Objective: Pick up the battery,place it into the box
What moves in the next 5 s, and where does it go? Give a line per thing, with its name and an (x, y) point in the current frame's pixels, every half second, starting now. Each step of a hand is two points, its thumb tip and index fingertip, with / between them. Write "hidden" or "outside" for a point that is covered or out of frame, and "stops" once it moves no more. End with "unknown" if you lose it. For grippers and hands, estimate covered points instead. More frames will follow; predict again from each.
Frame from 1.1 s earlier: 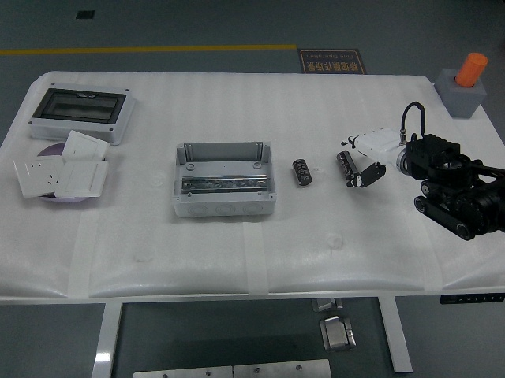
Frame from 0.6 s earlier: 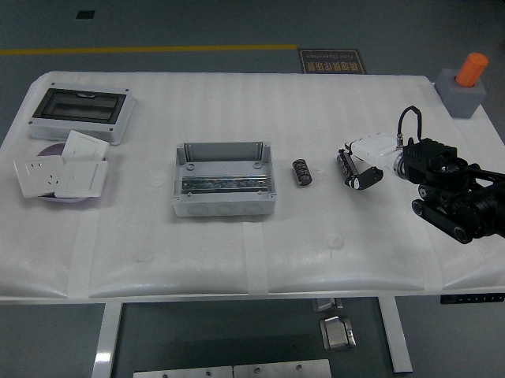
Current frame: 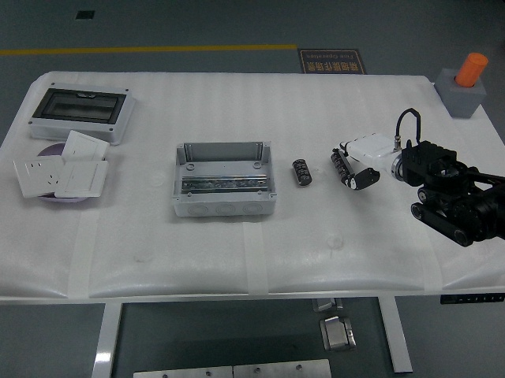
black cylindrical battery: (342, 166) (300, 125) (251, 144) (238, 189) stops
black cylindrical battery: (301, 172) (301, 172) (301, 172) (301, 172) (301, 172) (301, 172) (301, 172) (301, 172) (302, 173) (303, 174) (298, 159)
white and black robot hand: (343, 180)/(333, 150) (301, 142)/(296, 105) (249, 153)/(247, 110) (232, 183)/(232, 135) (275, 177)/(277, 123) (295, 195)/(296, 146) (297, 187)/(299, 143) (297, 193)/(298, 154) (299, 189)/(300, 157) (302, 186)/(303, 160) (298, 172)/(299, 145)

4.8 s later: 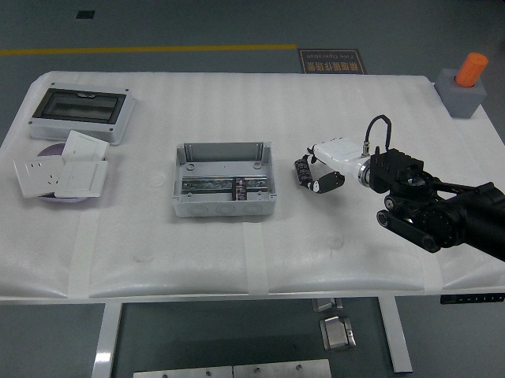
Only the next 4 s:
black cylindrical battery: (303, 172) (286, 148) (246, 157) (250, 183) (262, 182) stops
white and black robot hand: (302, 184)/(303, 158) (286, 163)/(287, 132) (247, 175)/(246, 141) (241, 185)/(242, 129) (288, 157)/(305, 96) (375, 97)/(415, 49) (422, 70)/(466, 33) (439, 70)/(485, 36) (436, 76)/(484, 39)

